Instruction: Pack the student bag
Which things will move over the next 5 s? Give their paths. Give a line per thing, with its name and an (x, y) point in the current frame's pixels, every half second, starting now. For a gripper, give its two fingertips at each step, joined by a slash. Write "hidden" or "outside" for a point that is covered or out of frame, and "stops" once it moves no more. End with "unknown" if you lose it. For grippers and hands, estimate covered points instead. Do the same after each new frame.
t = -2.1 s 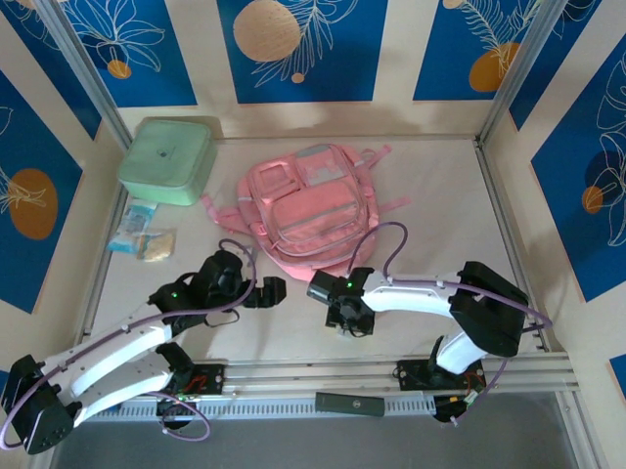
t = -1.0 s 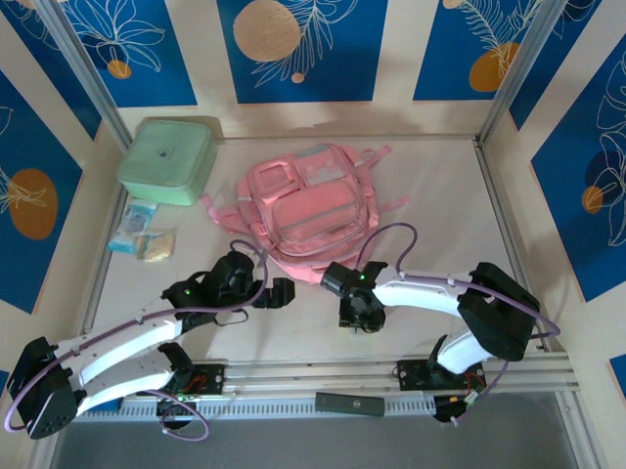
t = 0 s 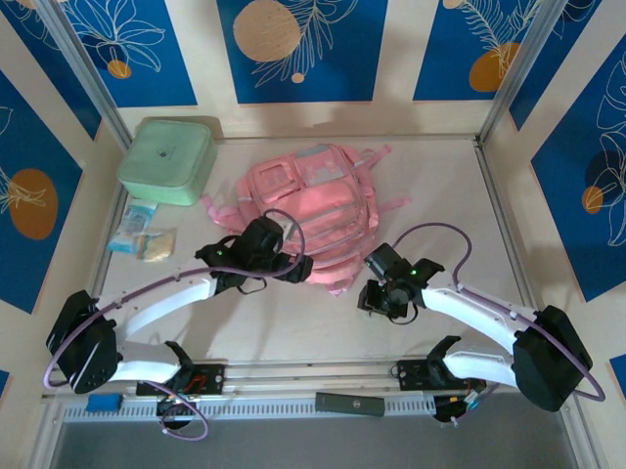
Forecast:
pink backpack: (309, 213) (309, 213) (309, 213) (307, 209) (309, 212) (316, 221) (317, 223) (317, 223) (317, 223) (325, 224) (331, 225)
small white eraser: (372, 311) (377, 299) (379, 296) (379, 295) (371, 279) (356, 252) hidden hidden hidden hidden hidden
robot's left gripper: (273, 252)/(305, 262) (297, 214)/(320, 239) (298, 207)/(314, 227) (302, 208)/(307, 214) (310, 211)/(311, 212) (333, 220)/(334, 221) (333, 216)/(334, 216) (332, 213)/(333, 213) (332, 215)/(333, 215) (354, 224)/(355, 224) (314, 224)/(328, 222)
robot's right gripper: (367, 305)/(380, 309) (371, 292)/(384, 297) (376, 290)/(388, 295) (376, 289)/(388, 294) (373, 278)/(385, 283) (357, 245)/(369, 249) (340, 231)/(356, 239) (345, 232)/(353, 239) (331, 226)/(333, 228) (380, 227)/(384, 230) (358, 263)/(373, 267)

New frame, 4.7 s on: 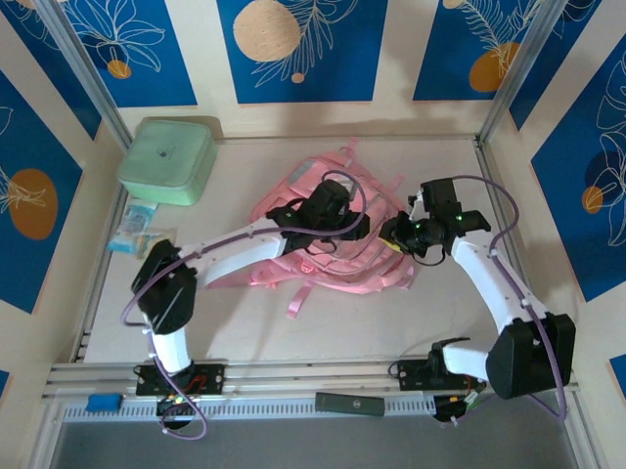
pink backpack: (330, 225) (332, 225) (331, 225) (329, 224) (327, 223) (324, 222) (317, 225) (310, 228) (310, 228) (308, 229) (299, 233)
robot's left gripper: (351, 224)/(365, 225) (294, 243)/(307, 239) (292, 243)/(305, 238) (295, 243)/(306, 236) (315, 251)/(322, 246) (311, 240)/(311, 240) (277, 228)/(285, 222) (280, 256)/(291, 243) (296, 259)/(301, 251) (290, 248)/(290, 247) (262, 244)/(262, 244)
robot's right gripper: (381, 237)/(388, 242) (343, 272)/(362, 276) (324, 261)/(337, 266) (332, 265)/(332, 265) (333, 267)/(333, 267) (348, 263)/(348, 263) (325, 257)/(325, 257) (321, 265)/(321, 265) (319, 263)/(320, 263) (329, 258)/(329, 258) (348, 243)/(348, 243)

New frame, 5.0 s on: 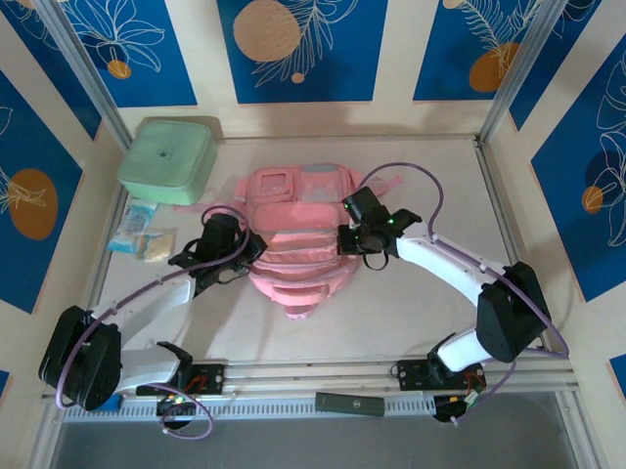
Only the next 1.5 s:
robot's left gripper: (262, 244)/(262, 244) (258, 242)/(259, 242) (223, 244)/(251, 234) (166, 247)/(200, 241)
robot's right gripper: (348, 243)/(348, 243) (344, 235)/(344, 235) (362, 221)/(389, 222) (417, 221)/(449, 231)

